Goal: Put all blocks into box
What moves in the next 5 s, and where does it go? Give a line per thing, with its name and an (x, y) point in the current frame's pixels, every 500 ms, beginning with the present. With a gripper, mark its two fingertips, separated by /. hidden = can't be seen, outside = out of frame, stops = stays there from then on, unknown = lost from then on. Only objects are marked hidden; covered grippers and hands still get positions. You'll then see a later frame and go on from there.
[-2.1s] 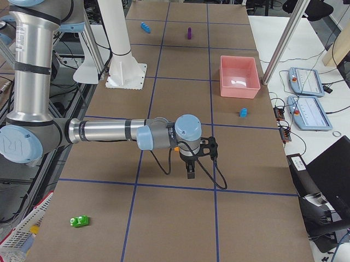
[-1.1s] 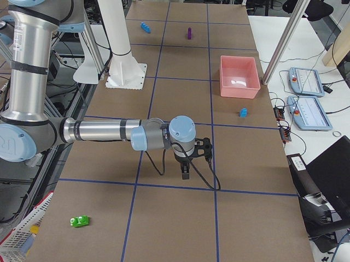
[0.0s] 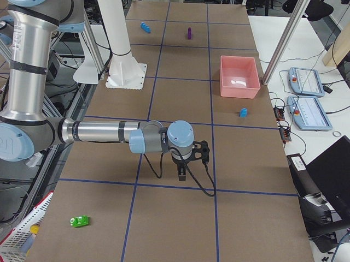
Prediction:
orange block: hidden hidden (180, 147) (180, 147) (180, 147) (180, 147) (185, 140) (209, 111) (232, 81) (241, 74) (239, 77)
robot's left gripper: outside outside outside/(186, 1) (191, 2)/(189, 5) (192, 2)/(190, 5) (192, 2)/(190, 5) (194, 3)/(192, 7) (197, 10)/(191, 14) (199, 12)/(190, 15) (199, 15)/(190, 18) (196, 22)/(186, 24)
robot's right gripper: (182, 157)/(183, 176) (182, 158)/(184, 176) (183, 150)/(185, 167) (184, 137)/(183, 151) (183, 136)/(181, 149) (181, 139)/(180, 152) (181, 142)/(180, 147) (205, 113)/(204, 117) (231, 81)/(230, 84) (242, 73)/(240, 76) (239, 71)/(238, 75)

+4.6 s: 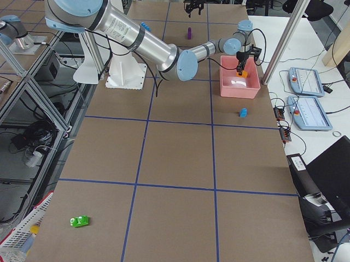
orange block: (242, 74) (238, 77) (236, 80) (236, 79) (236, 79) hidden hidden hidden (236, 79) (236, 79) hidden
purple block: (189, 33) (189, 33) (189, 33) (189, 33) (190, 33) (193, 35) (196, 36) (210, 40) (229, 46) (241, 54) (240, 61)
robot's left gripper: (199, 16)/(190, 18) (196, 23)/(186, 24) (195, 26)/(186, 27) (194, 30)/(185, 31) (194, 32)/(185, 32) (191, 34)/(187, 34) (193, 34)/(190, 35) (207, 40)/(204, 41) (227, 46)/(226, 48) (240, 54)/(240, 56) (239, 58)/(239, 61)
robot's right gripper: (242, 72)/(240, 76) (239, 71)/(238, 75) (243, 64)/(239, 73) (245, 68)/(241, 77) (247, 74)/(243, 84) (247, 79)/(244, 89) (251, 89)/(247, 99) (248, 100)/(245, 110) (244, 107)/(242, 117) (242, 110)/(240, 120) (241, 109)/(240, 118)

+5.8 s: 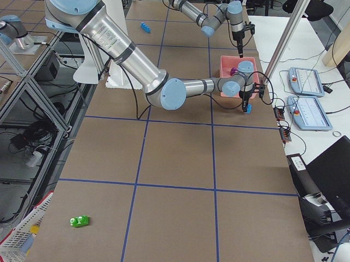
small blue block: (248, 109) (245, 90) (243, 73) hidden hidden hidden hidden hidden hidden hidden hidden
robot's left gripper: (240, 52)/(241, 58) (233, 46)/(232, 52) (214, 34)/(211, 40) (194, 26)/(190, 31) (176, 22)/(171, 27) (165, 23)/(158, 26) (157, 26)/(149, 29) (152, 28)/(144, 30) (149, 28)/(142, 30) (147, 28)/(143, 29) (147, 25)/(144, 26)
robot's right gripper: (246, 108)/(245, 112) (254, 83)/(253, 86) (242, 73)/(240, 77) (237, 70)/(234, 78) (237, 69)/(233, 79) (238, 69)/(234, 79) (242, 72)/(238, 82) (241, 78)/(238, 89) stops

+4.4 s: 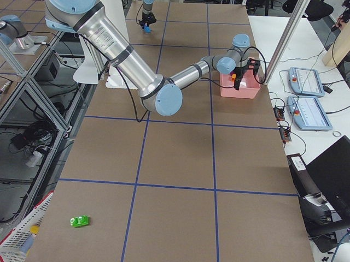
long blue block: (146, 28) (146, 24) (155, 27) (169, 34) (184, 42) (203, 46) (222, 49) (238, 55) (240, 69) (240, 74) (239, 75)
green block: (80, 221) (80, 221) (80, 221) (80, 221) (80, 221) (80, 221) (80, 221) (80, 221) (80, 221) (96, 213) (118, 202)
robot's left gripper: (148, 28)/(143, 30) (146, 26)/(144, 27) (152, 29)/(150, 30) (166, 39)/(164, 41) (184, 43)/(182, 45) (202, 47)/(200, 49) (221, 50)/(220, 52) (237, 55)/(237, 57) (244, 58)/(244, 61) (245, 55)/(245, 61) (248, 52)/(247, 58)
robot's right gripper: (241, 79)/(237, 90) (242, 79)/(239, 90) (241, 92)/(238, 105) (223, 124)/(222, 138) (187, 160)/(186, 177) (144, 182)/(142, 200) (109, 198)/(107, 217) (90, 208)/(87, 228) (82, 210)/(78, 231) (79, 212)/(74, 232) (83, 214)/(82, 222)

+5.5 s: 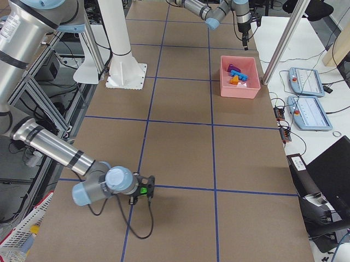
green block: (140, 191) (204, 144) (229, 115) (230, 98) (230, 83) (228, 82) (226, 82) stops
robot's left gripper: (247, 43)/(245, 51) (238, 30)/(235, 37) (228, 19)/(225, 25) (219, 10)/(216, 16) (211, 4)/(208, 10) outside/(206, 2) outside/(203, 1) outside outside outside outside
robot's right gripper: (140, 187)/(140, 194) (208, 147)/(208, 153) (237, 93)/(237, 97) (238, 71)/(238, 74) (238, 65)/(236, 73) (243, 82)/(241, 94) (228, 125)/(228, 140) (203, 163)/(205, 182) (192, 166)/(193, 186) (187, 162)/(187, 181) (187, 163)/(187, 183)

